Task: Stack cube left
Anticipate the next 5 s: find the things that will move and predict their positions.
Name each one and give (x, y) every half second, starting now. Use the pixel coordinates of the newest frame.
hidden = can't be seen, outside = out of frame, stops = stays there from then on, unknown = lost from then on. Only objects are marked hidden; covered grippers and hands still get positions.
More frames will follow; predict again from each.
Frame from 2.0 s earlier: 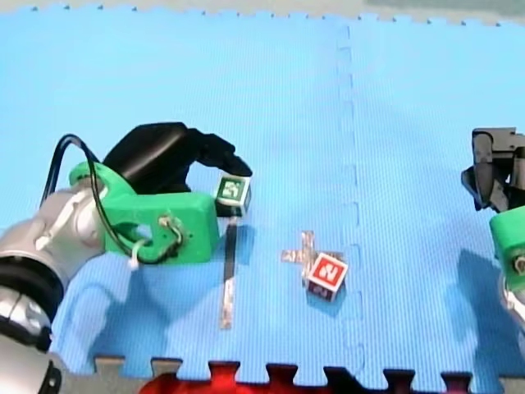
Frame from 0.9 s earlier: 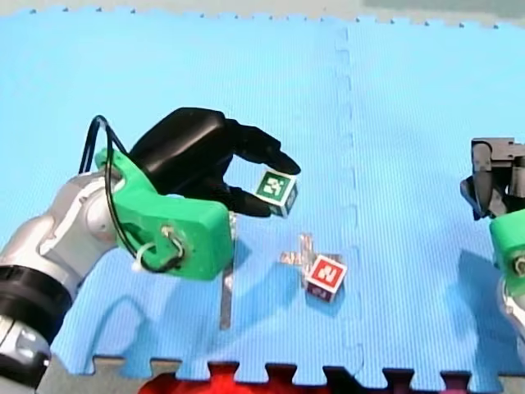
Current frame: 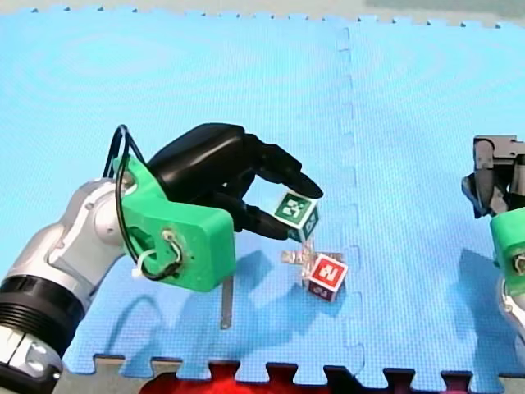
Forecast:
green cube with white markers: (297, 216) (318, 224) (318, 234) (314, 241) (315, 243) (319, 244) (330, 238) (330, 244) (330, 248) (329, 251) (328, 257)
robot's left hand: (262, 222) (283, 229) (282, 236) (281, 243) (282, 244) (286, 243) (296, 238) (294, 244) (295, 248) (295, 250) (292, 258)
robot's right hand: (456, 167) (452, 166) (452, 162) (452, 156) (448, 153) (448, 156) (446, 157) (451, 152) (458, 151) (457, 148) (456, 147)

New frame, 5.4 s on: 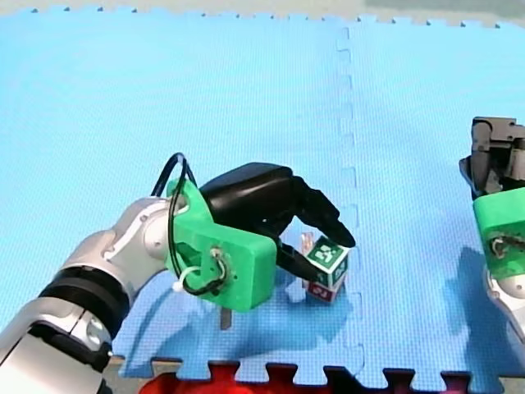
robot's left hand: (294, 261) (292, 266) (293, 267) (293, 266) (292, 267) (276, 274) (272, 273) (222, 239) (189, 199) (178, 171) (180, 139)
robot's right hand: (453, 147) (448, 149) (448, 151) (447, 150) (446, 150) (445, 150) (445, 150) (452, 154) (461, 160) (483, 176) (487, 176)

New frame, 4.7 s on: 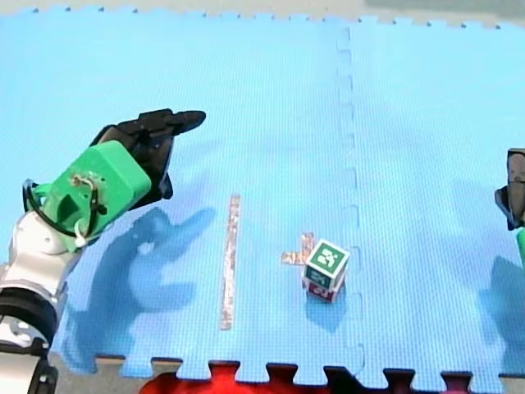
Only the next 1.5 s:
robot's left hand: (174, 166) (180, 134) (176, 129) (176, 128)
robot's right hand: (491, 179) (469, 169) (451, 167) (444, 164)

